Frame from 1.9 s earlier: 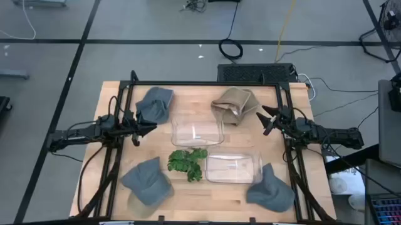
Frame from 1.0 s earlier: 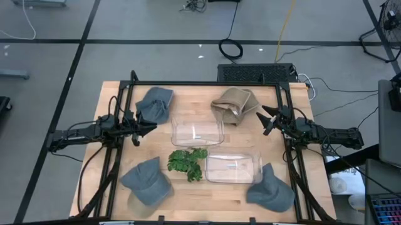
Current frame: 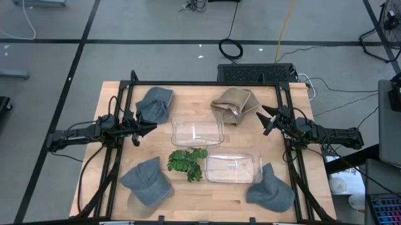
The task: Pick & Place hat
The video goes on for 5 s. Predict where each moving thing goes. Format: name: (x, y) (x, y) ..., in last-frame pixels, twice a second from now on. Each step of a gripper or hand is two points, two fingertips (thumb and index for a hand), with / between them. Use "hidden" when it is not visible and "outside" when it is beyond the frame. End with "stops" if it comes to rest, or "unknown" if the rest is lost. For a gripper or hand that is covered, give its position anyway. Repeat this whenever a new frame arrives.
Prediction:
robot's right gripper: (257, 112)/(262, 106) (257, 112)/(262, 106) (257, 110)/(263, 105) (261, 104)/(267, 96) (262, 89)/(271, 79) (270, 71)/(284, 57) (270, 64)/(285, 48) (267, 60)/(283, 42) (265, 63)/(280, 43) (261, 79)/(270, 58) (259, 77)/(265, 57)

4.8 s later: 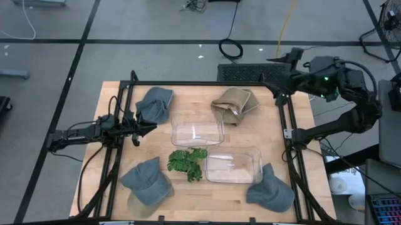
tan baseball cap: (234, 105) (234, 105) (234, 105) (234, 105) (234, 105) (234, 105) (234, 105) (234, 105) (233, 100) (232, 93) (228, 89)
hand on the left: outside outside outside outside (282, 224)/(294, 217) (267, 224)/(280, 217) (258, 222)/(271, 218) (254, 221)/(263, 220) outside outside outside
hand on the right: outside outside outside outside outside outside outside (267, 223)/(269, 217) (270, 224)/(273, 219) (275, 224)/(277, 221) outside
robot's right gripper: (260, 81)/(266, 60) (258, 73)/(262, 53) (256, 61)/(260, 42) (255, 73)/(255, 55) (250, 82)/(248, 67) (247, 96)/(244, 82) (246, 105)/(241, 92) (248, 108)/(243, 97) (248, 103)/(246, 99) (247, 94)/(247, 94) (246, 90)/(246, 90)

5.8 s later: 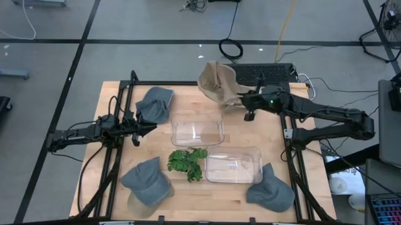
tan baseball cap: (221, 84) (225, 86) (229, 89) (228, 94) (223, 101) (221, 104) (220, 106) (223, 105) (226, 103) stops
robot's left gripper: (157, 125)/(157, 127) (157, 125)/(157, 127) (157, 125)/(157, 127) (157, 125)/(157, 127) (157, 124)/(157, 125) (157, 124)/(156, 124) (151, 118)/(146, 119) (148, 107)/(141, 108) (161, 97)/(153, 100) (180, 95)/(173, 99) (199, 100)/(192, 105)
robot's right gripper: (236, 95)/(236, 95) (232, 105)/(232, 105) (233, 109)/(233, 109) (224, 119)/(224, 119) (219, 127)/(219, 127) (219, 127)/(219, 127) (216, 132)/(216, 132) (218, 128)/(218, 128) (221, 124)/(221, 124) (220, 120)/(220, 120) (215, 118)/(215, 118)

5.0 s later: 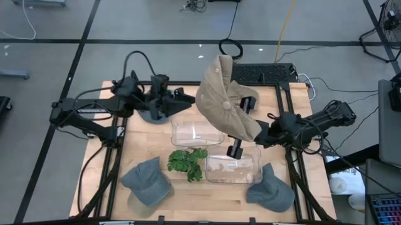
tan baseball cap: (224, 101) (221, 101) (228, 96) (226, 93) (211, 93) (202, 100) (202, 105) (206, 107) (209, 109) (217, 116) (245, 143)
robot's left gripper: (199, 100)/(192, 105) (209, 108)/(201, 113) (203, 112)/(203, 112) (198, 111)/(198, 111) (181, 109)/(181, 109) (175, 113)/(175, 114) (177, 115)/(177, 115) (184, 121)/(184, 121) (186, 120)/(186, 120) (181, 115)/(180, 118) (167, 106)/(163, 114)
robot's right gripper: (215, 118)/(215, 118) (213, 120)/(213, 120) (213, 119)/(213, 119) (210, 132)/(212, 121) (225, 131)/(229, 115) (239, 126)/(241, 111) (238, 118)/(241, 105) (232, 120)/(233, 107) (232, 118)/(232, 117) (234, 121)/(234, 121) (238, 130)/(238, 130)

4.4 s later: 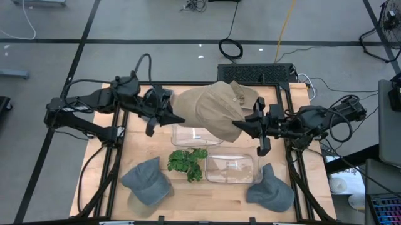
tan baseball cap: (211, 110) (239, 138) (240, 142) (233, 140) (242, 157) (246, 161) (249, 162) stops
robot's left gripper: (184, 118)/(184, 119) (169, 107)/(166, 114) (155, 103)/(150, 111) (154, 105)/(149, 113) (154, 106)/(149, 114) stops
robot's right gripper: (233, 120)/(233, 120) (238, 128)/(238, 128) (241, 134)/(241, 134) (239, 136)/(239, 135) (241, 148)/(241, 147) (244, 156)/(244, 156) (247, 159)/(247, 158) (247, 155)/(247, 155) (246, 159)/(251, 152) (246, 160)/(254, 148) (247, 156)/(255, 144)

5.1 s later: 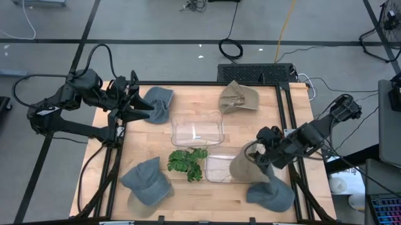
robot's left gripper: (154, 108)/(150, 116) (155, 107)/(151, 113) (155, 104)/(152, 110) (156, 102)/(153, 108) (156, 101)/(153, 109) (160, 100)/(158, 107) (166, 102)/(165, 109) stops
robot's right gripper: (248, 154)/(255, 142) (255, 140)/(258, 125) (270, 141)/(270, 125) (261, 122)/(263, 108) (251, 112)/(254, 98) (255, 102)/(257, 90) (251, 104)/(253, 92) (251, 114)/(251, 102) (248, 115)/(249, 104) (249, 114)/(250, 103) (250, 113)/(251, 108)

